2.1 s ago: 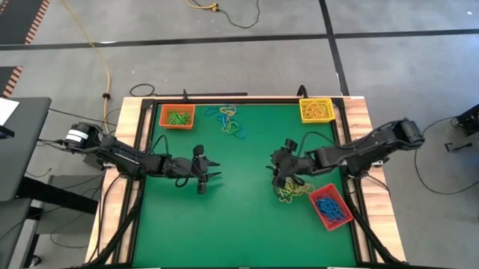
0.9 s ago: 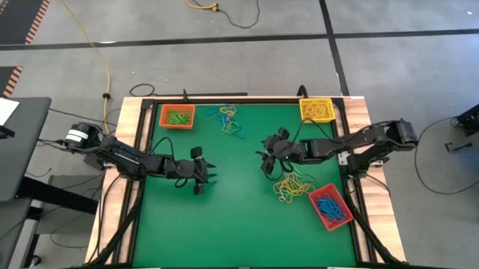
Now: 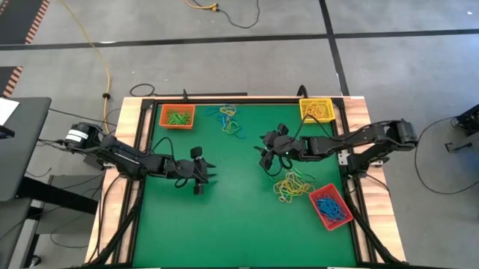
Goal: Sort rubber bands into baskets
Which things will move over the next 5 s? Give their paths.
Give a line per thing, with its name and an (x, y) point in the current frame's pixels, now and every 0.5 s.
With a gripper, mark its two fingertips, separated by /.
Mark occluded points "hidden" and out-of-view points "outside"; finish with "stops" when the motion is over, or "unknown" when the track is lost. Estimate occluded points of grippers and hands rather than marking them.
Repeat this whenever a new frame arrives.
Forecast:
robot's left gripper: (216, 168)/(216, 174) (217, 168)/(218, 174) (219, 167)/(220, 173) (219, 167)/(220, 173) (219, 167)/(220, 173) (219, 167)/(220, 173) (218, 167)/(219, 173) (217, 158)/(219, 164) (212, 155)/(214, 161) stops
robot's right gripper: (254, 147)/(260, 137) (255, 147)/(260, 138) (255, 147)/(260, 138) (255, 147)/(260, 138) (255, 147)/(260, 138) (250, 147)/(254, 137) (242, 139)/(247, 131) (242, 145)/(246, 136) (245, 147)/(249, 138) (241, 143)/(244, 134) (236, 131)/(240, 122)

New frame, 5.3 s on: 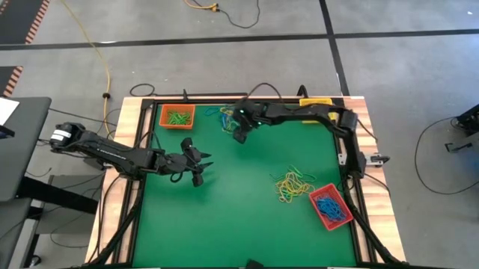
robot's left gripper: (211, 156)/(213, 163) (211, 157)/(212, 163) (210, 158)/(212, 164) (210, 159)/(211, 165) (209, 159)/(211, 165) (213, 144)/(215, 150) (229, 128)/(230, 134) (228, 129)/(229, 134) (230, 128)/(230, 131) (228, 130)/(228, 130) (225, 121)/(225, 121)
robot's right gripper: (234, 131)/(238, 123) (230, 133)/(235, 125) (241, 134)/(243, 125) (263, 147)/(263, 137) (277, 163)/(277, 152) (276, 178)/(276, 167) (279, 184)/(279, 173) (281, 187)/(280, 176) (278, 188)/(277, 177) (276, 188)/(275, 177) (272, 187)/(272, 176)

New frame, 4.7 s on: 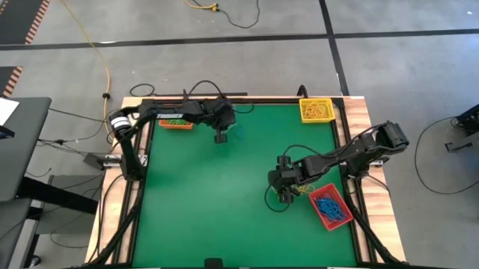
light green rubber band: hidden (223, 117) (224, 126) (223, 139) (225, 143) hidden hidden hidden hidden hidden hidden
robot's left gripper: (229, 126)/(229, 126) (219, 117)/(219, 117) (222, 127)/(222, 127) (222, 135)/(222, 138) (221, 143)/(221, 144) (225, 146)/(225, 151) (226, 146)/(225, 151) (228, 146)/(228, 151) (226, 146)/(226, 151) stops
robot's right gripper: (274, 188)/(274, 177) (271, 188)/(270, 177) (267, 186)/(267, 175) stops

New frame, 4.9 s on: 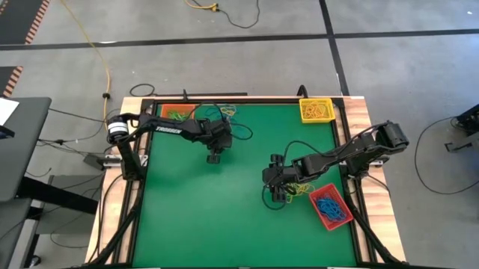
robot's left gripper: (224, 145)/(224, 149) (223, 147)/(223, 147) (222, 145)/(222, 145) (229, 147)/(229, 147) (210, 132)/(210, 132) (188, 113)/(188, 113) (181, 110)/(181, 110) (179, 109)/(183, 113) (200, 125)/(202, 129) (213, 135)/(214, 140) (214, 147)/(214, 152)
robot's right gripper: (264, 187)/(264, 176) (264, 187)/(264, 176) (264, 187)/(264, 176) (255, 184)/(254, 172) stops

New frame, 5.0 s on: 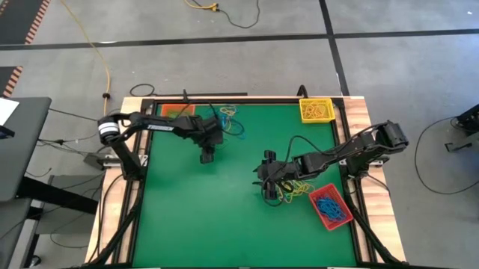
light green rubber band: (222, 143) (222, 143) hidden hidden hidden hidden hidden (180, 114) hidden hidden hidden
robot's left gripper: (214, 147)/(214, 152) (218, 145)/(218, 150) (220, 148)/(220, 152) (221, 147)/(221, 147) (216, 136)/(216, 136) (201, 117)/(201, 117) (183, 107)/(183, 107) (175, 110)/(175, 110) (172, 113)/(174, 115) (176, 114)/(179, 118) (192, 124)/(195, 129)

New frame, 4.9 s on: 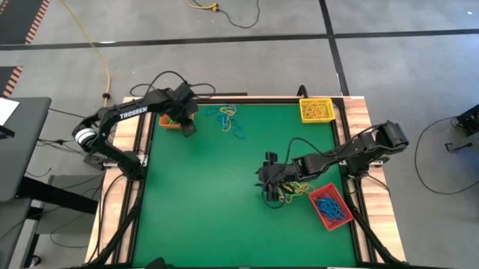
green rubber band: hidden hidden hidden hidden hidden hidden (247, 178) (242, 173) (240, 170) stops
robot's left gripper: (188, 121)/(191, 126) (209, 137)/(211, 143) (228, 162)/(227, 169) (232, 173)/(231, 180) (232, 174)/(231, 181) (237, 171)/(237, 178) (241, 168)/(241, 175) (245, 169)/(244, 176) (245, 170)/(244, 178) (246, 167)/(245, 172) (245, 170)/(245, 170)
robot's right gripper: (255, 185)/(255, 174) (269, 185)/(269, 174) (272, 181)/(273, 170) (273, 184)/(275, 174) (273, 179)/(274, 176) (261, 178)/(261, 178) (249, 177)/(249, 176) (243, 173)/(243, 173) (243, 171)/(243, 171) stops

